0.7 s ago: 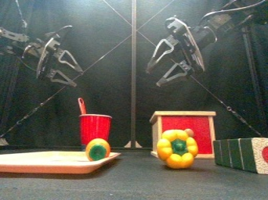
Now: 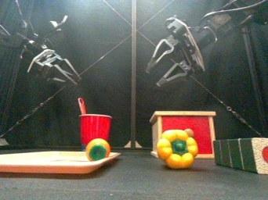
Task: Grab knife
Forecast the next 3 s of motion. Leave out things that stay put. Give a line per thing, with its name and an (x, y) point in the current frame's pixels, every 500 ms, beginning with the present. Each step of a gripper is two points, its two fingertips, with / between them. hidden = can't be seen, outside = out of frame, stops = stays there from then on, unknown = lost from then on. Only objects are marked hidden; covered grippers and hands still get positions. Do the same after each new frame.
red plastic knife: (87, 123) (87, 123) (87, 123) (87, 123) (88, 121) (91, 115) (93, 109)
left gripper: (81, 79)/(77, 84) (83, 85)/(74, 95) (84, 92)/(72, 105) (85, 102)/(76, 109) (85, 106)/(79, 108) (84, 99)/(79, 101) (83, 93)/(80, 94)

